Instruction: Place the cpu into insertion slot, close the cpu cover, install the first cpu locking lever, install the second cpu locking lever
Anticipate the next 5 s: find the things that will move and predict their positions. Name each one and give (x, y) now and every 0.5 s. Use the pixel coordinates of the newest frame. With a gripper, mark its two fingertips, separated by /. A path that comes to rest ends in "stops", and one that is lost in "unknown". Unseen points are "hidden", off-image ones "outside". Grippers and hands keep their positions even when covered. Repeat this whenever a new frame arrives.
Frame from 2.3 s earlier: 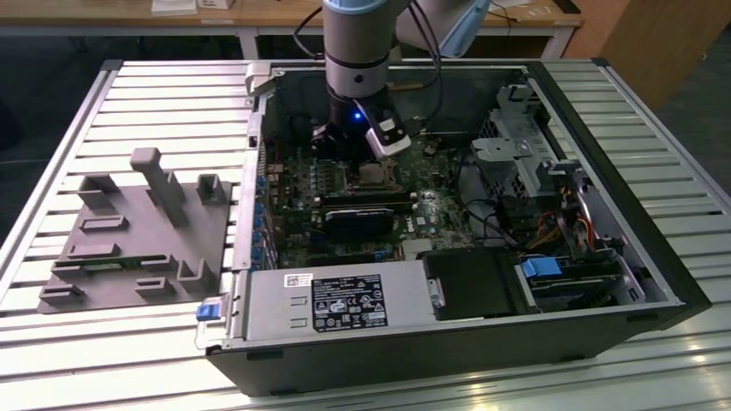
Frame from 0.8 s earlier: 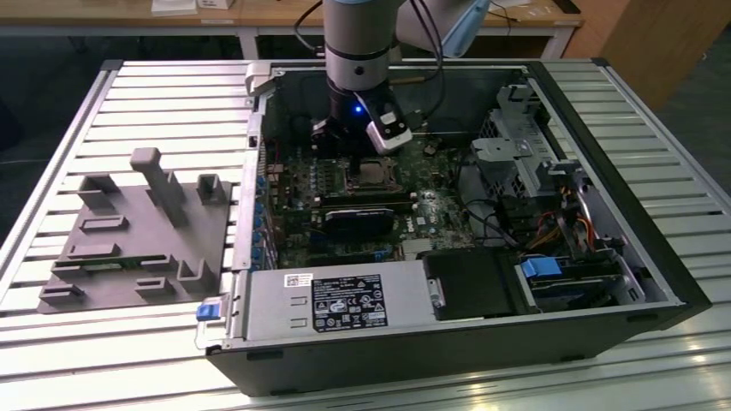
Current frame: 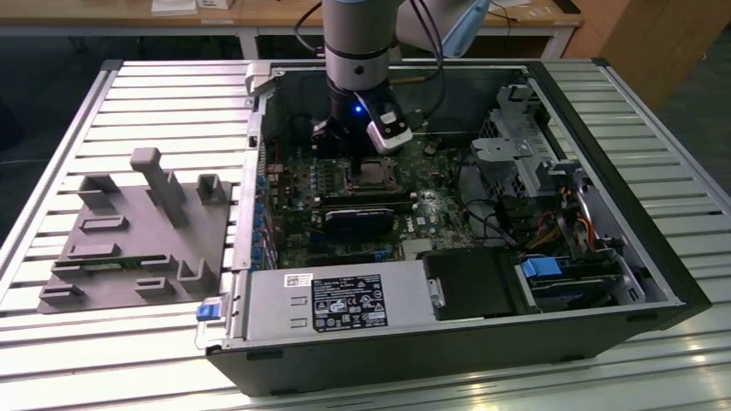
gripper: (358, 176)/(358, 176) (363, 176)/(362, 176) (369, 175)/(368, 175) (372, 175)/(372, 175) (372, 172)/(372, 172) (372, 167)/(372, 167) (373, 164)/(373, 164) (373, 164)/(373, 164) (373, 164)/(373, 164) (372, 164)/(372, 164) (366, 164)/(366, 164)

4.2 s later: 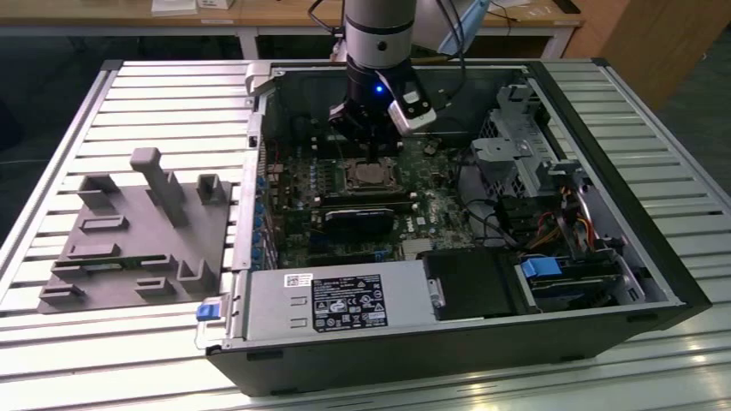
gripper: (373, 164)/(373, 164) (370, 164)/(370, 164) (364, 164)/(364, 164) (359, 165)/(359, 165) (358, 164)/(358, 164) (358, 161)/(358, 161) (357, 161)/(357, 161) (352, 161)/(352, 161) (343, 161)/(343, 161) (336, 160)/(336, 160) (331, 154)/(331, 154)

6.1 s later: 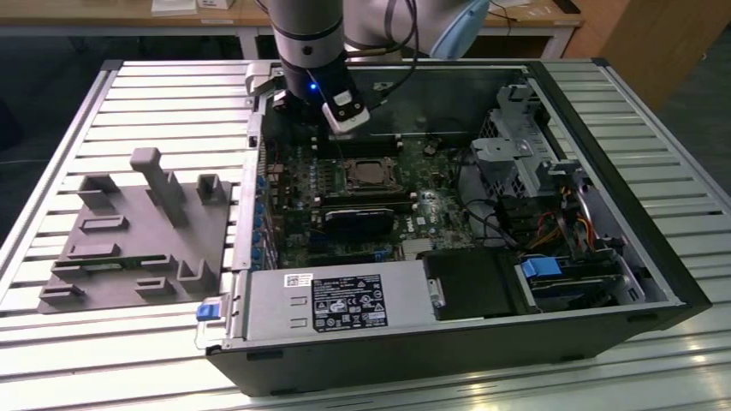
metal cpu locking lever: (339, 144) (339, 144) (342, 143) (346, 143) (352, 146) (358, 148) stops
gripper: (326, 142)/(326, 142) (329, 142)/(329, 142) (334, 142)/(334, 142) (343, 141)/(343, 141) (348, 141)/(348, 141) (352, 141)/(352, 141) (355, 141)/(355, 141) (356, 141)/(356, 141) (359, 142)/(359, 142) (362, 143)/(362, 143) (364, 146)/(364, 146)

